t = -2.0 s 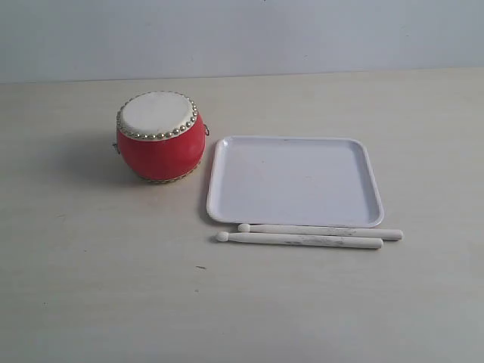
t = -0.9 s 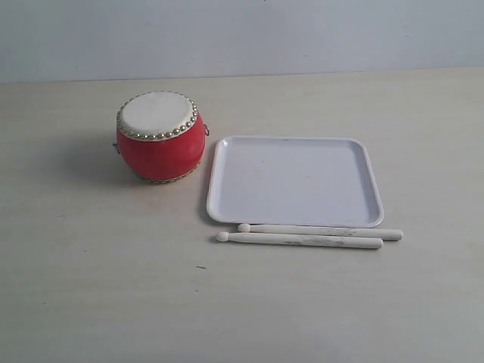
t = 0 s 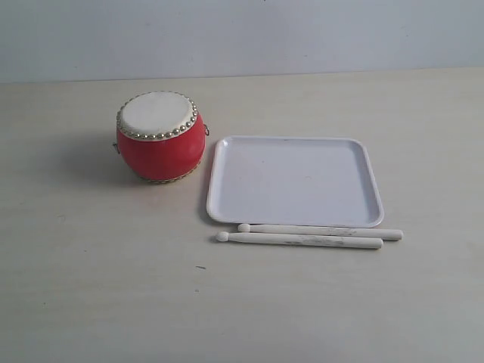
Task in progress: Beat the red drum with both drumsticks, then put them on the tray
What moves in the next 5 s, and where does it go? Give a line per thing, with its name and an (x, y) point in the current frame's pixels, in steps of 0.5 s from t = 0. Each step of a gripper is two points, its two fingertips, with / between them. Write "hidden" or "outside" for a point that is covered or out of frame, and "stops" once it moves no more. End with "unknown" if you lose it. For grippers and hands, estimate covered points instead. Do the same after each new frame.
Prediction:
robot's left gripper: outside outside outside outside outside (147, 7)/(147, 7) (257, 63)/(258, 63) (265, 123)/(265, 123) (331, 86)/(332, 86) (350, 122)/(351, 122) (292, 182)/(292, 182)

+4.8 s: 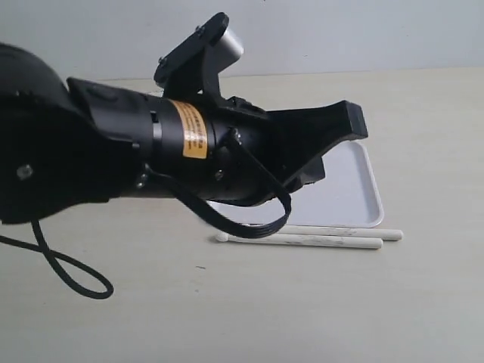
white drumstick: (300, 240) (300, 240) (300, 240) (300, 240) (300, 240) (300, 240) (300, 240) (300, 240) (301, 242) (303, 247) (304, 251)
robot's left gripper: (319, 171)/(319, 171) (272, 195)/(273, 195) (242, 239)/(242, 238) (323, 222)/(323, 222) (343, 259)/(343, 258) (295, 201)/(295, 201) (295, 233)/(302, 215) (301, 243)/(307, 228) (301, 249)/(307, 230) (299, 248)/(304, 229) (310, 261)/(314, 242)

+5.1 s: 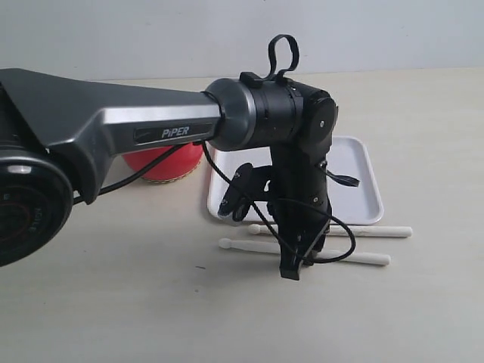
white drumstick: (305, 252) (304, 254) (304, 257) (303, 231) (309, 157) (312, 113) hidden hidden hidden hidden (319, 17)
robot's left gripper: (310, 263)/(314, 244) (311, 261)/(313, 250) (309, 263)/(312, 252) (291, 262)/(297, 251) (292, 197)/(302, 188) (319, 74)/(335, 65) (310, 36)/(329, 29) (351, 41)/(375, 35) (372, 65)/(396, 61) outside outside

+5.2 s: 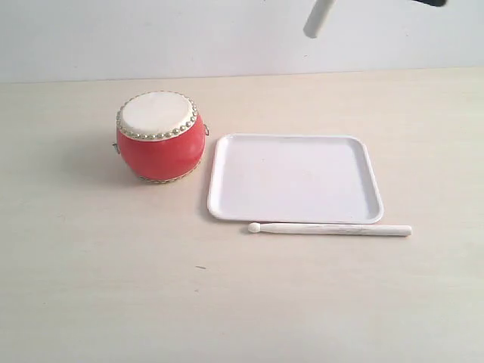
white drumstick: (319, 17) (323, 18) (347, 11) (362, 7) hidden (163, 51) (15, 106) hidden hidden hidden hidden

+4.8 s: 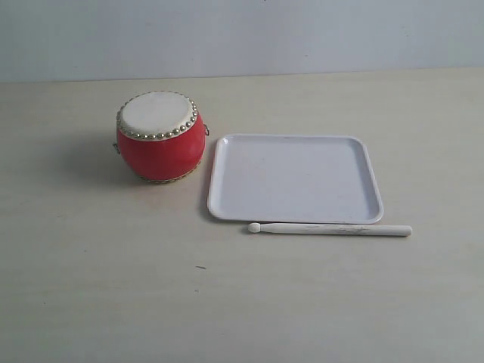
robot's right gripper: outside outside outside (284, 24)/(285, 24) outside outside outside outside (421, 43)/(422, 42) (379, 160)/(379, 160) (316, 210)/(326, 191)

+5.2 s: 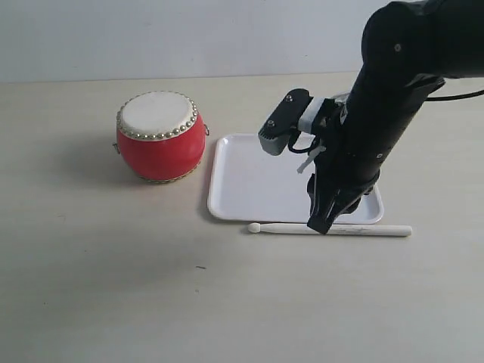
white drumstick: (330, 229) (330, 229) (330, 229) (332, 235) (335, 244) (337, 252) (338, 250) (317, 252) (297, 253) (255, 152) (290, 71)
white tray: (295, 179) (295, 179) (295, 179) (295, 179) (295, 179) (295, 179) (295, 179) (294, 174) (294, 168) stops
robot's right gripper: (316, 220)/(325, 201) (320, 235)/(327, 216) (319, 236)/(325, 216) (320, 241)/(327, 222) (319, 249)/(327, 230) (345, 262)/(353, 242) (329, 263)/(338, 245) (326, 263)/(331, 254) (302, 278)/(307, 268) (232, 155)/(240, 145) (254, 18)/(265, 7)

